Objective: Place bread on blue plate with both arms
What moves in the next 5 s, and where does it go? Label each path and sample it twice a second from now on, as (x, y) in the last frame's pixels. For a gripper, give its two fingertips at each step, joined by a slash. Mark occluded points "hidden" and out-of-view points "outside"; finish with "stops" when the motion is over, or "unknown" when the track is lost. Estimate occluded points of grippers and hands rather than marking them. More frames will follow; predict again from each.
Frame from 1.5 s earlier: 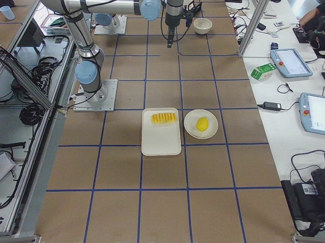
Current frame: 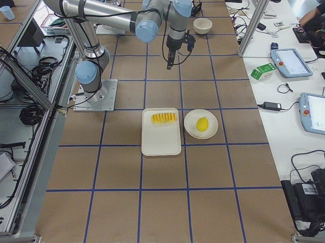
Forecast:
yellow ridged bread: (164, 118) (164, 118) (164, 118) (164, 118) (164, 118) (164, 118) (166, 114) (172, 104) (181, 85) (184, 77) (183, 74)
robot's left gripper: outside outside outside outside outside outside outside outside outside outside (166, 5)/(166, 5)
robot's right gripper: (170, 59)/(169, 70) (170, 83)/(171, 95) (167, 96)/(170, 108) (167, 107)/(166, 119) (165, 111)/(163, 123) (163, 113)/(161, 124) (164, 115)/(164, 118) (171, 107)/(171, 109) (181, 86)/(181, 87) (182, 73)/(182, 74) (182, 71)/(182, 72)

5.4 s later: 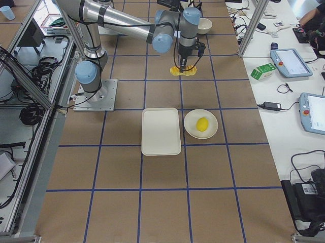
yellow ridged bread: (183, 71) (183, 69) (183, 66) (182, 61) (180, 52) (177, 49) (176, 50) (175, 51) stops
robot's left gripper: (175, 23)/(175, 23) (171, 39)/(171, 39) (171, 43)/(172, 44) (177, 27)/(181, 30) outside/(179, 4) outside stops
robot's right gripper: (182, 71)/(182, 72) (182, 71)/(181, 72) (181, 69)/(181, 71) (182, 59)/(181, 60) (179, 49)/(178, 51) (176, 49)/(176, 50) (174, 50)/(174, 51) (173, 48)/(173, 52) (175, 43)/(173, 51) (177, 39)/(175, 47) (181, 39)/(181, 48)

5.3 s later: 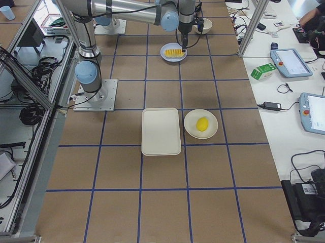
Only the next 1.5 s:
robot's right gripper: (183, 41)/(184, 51) (179, 41)/(179, 52) (175, 36)/(175, 46) (174, 35)/(174, 45)

